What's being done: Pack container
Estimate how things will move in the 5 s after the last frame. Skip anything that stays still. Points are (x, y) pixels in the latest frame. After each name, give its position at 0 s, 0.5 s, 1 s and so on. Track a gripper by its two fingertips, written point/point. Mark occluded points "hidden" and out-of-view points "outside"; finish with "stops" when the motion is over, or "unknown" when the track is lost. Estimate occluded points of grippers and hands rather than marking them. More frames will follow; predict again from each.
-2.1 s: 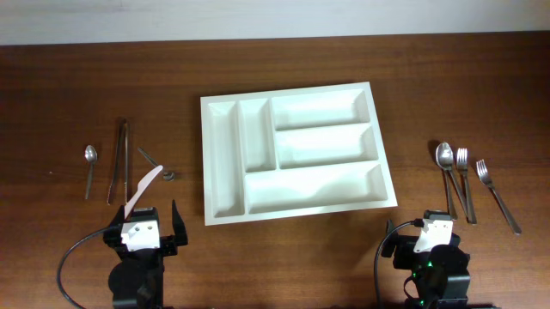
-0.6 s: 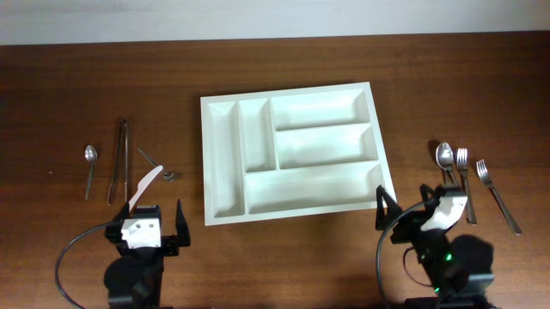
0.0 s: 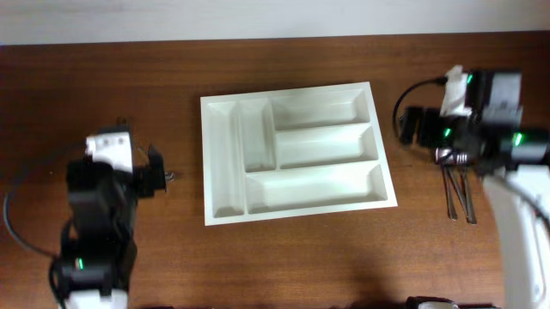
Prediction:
robot's left gripper: (95, 151)/(149, 146) (126, 136)/(170, 136) (133, 143)/(175, 143) stops
robot's right gripper: (403, 119)/(450, 124) (435, 133)/(477, 147) (442, 166)/(465, 169) (451, 163)/(465, 164) (447, 169)/(462, 170) (443, 171)/(458, 172) (444, 166)/(461, 168) (454, 169)/(468, 172) (449, 174)/(463, 177) stops

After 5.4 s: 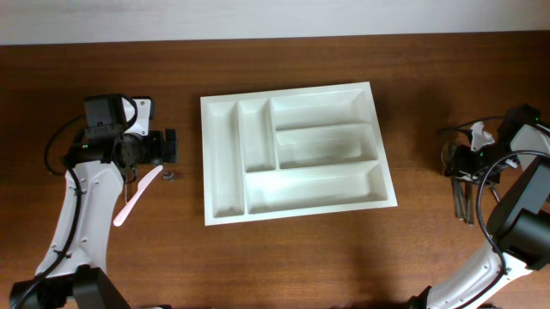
metal fork: (469, 185) (469, 185) (469, 185) (469, 185) (469, 185) (469, 185) (469, 185) (469, 185) (470, 171) (478, 121) (426, 103)
metal fork: (498, 201) (498, 201) (498, 201) (498, 201) (498, 201) (500, 203) (502, 206) (503, 207) (505, 208) (510, 210) (512, 210)
robot's right gripper: (445, 174)/(457, 178) (445, 174)/(456, 177) (448, 173)/(462, 178) (457, 173)/(471, 177) (466, 164)/(484, 168) (472, 182)/(489, 189) (466, 185)/(482, 193) (464, 184)/(476, 189) (468, 189)/(468, 189) (497, 134)/(497, 134) (364, 87)/(364, 87)

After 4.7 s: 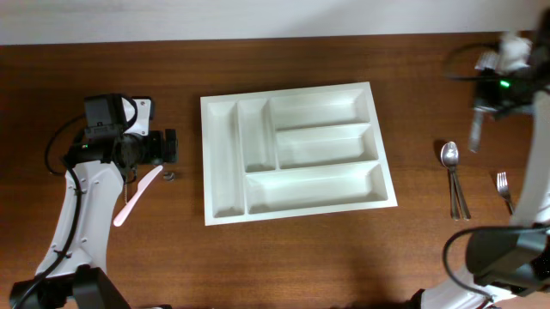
metal fork: (481, 100) (389, 105) (316, 109) (318, 115) (316, 124) stops
robot's right gripper: (469, 96)/(470, 96) (328, 98)/(328, 98) (314, 109)/(314, 109) (320, 116)/(323, 102) (412, 84)/(429, 79) (490, 160)/(505, 168) (501, 175)/(513, 183) (526, 159)/(545, 168) (515, 190)/(534, 195) (504, 203)/(524, 206) (503, 208)/(512, 209)

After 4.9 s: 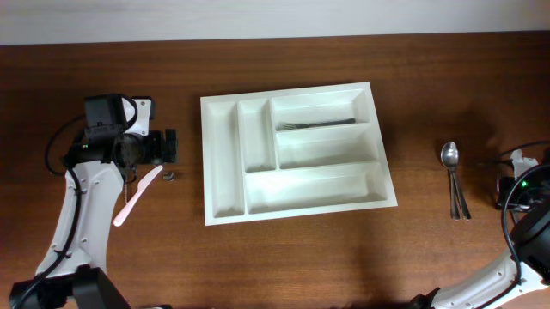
metal fork: (511, 210) (510, 200) (479, 139) (425, 72) hidden hidden (311, 113) stops
robot's right gripper: (500, 208)/(515, 210) (507, 210)/(507, 210) (510, 114)/(510, 114) (348, 81)/(348, 80) (314, 88)/(314, 88) (312, 102)/(316, 87) (399, 64)/(419, 54) (464, 147)/(479, 151) (460, 193)/(475, 197) (463, 203)/(477, 209) (463, 198)/(477, 204)

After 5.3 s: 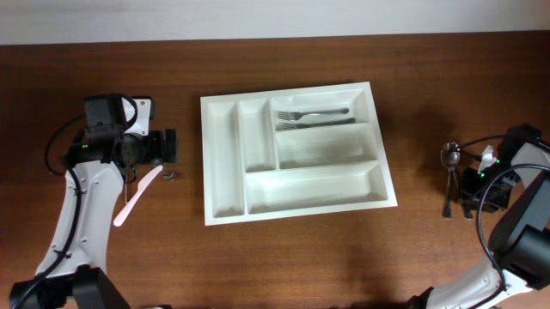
large metal spoon: (457, 178) (457, 179) (458, 179) (458, 180) (442, 102) (359, 117) (321, 148) (322, 158) stops
robot's right gripper: (458, 201)/(472, 207) (458, 188)/(474, 193) (454, 173)/(461, 174) (457, 176)/(457, 176) (453, 82)/(454, 82) (317, 116)/(318, 115) (315, 149)/(316, 138) (358, 115)/(369, 105) (455, 126)/(470, 133) (453, 164)/(468, 172) (444, 176)/(457, 184)

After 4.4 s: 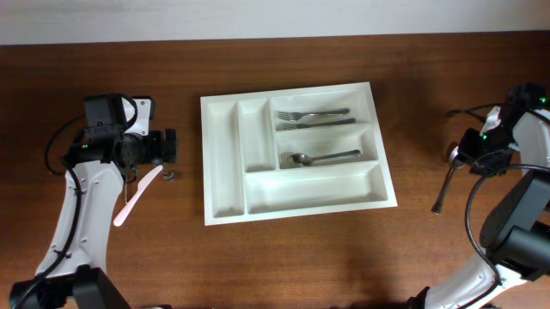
large metal spoon: (450, 176) (450, 176) (423, 148) (396, 120) (351, 112) (323, 137) (320, 144) stops
robot's right gripper: (454, 162)/(469, 169) (445, 175)/(458, 183) (451, 180)/(451, 180) (466, 136)/(466, 136) (338, 116)/(338, 116) (318, 141)/(317, 138) (324, 140)/(326, 131) (363, 99)/(406, 39) (387, 145)/(436, 82) (395, 154)/(450, 98) (426, 205)/(492, 164)

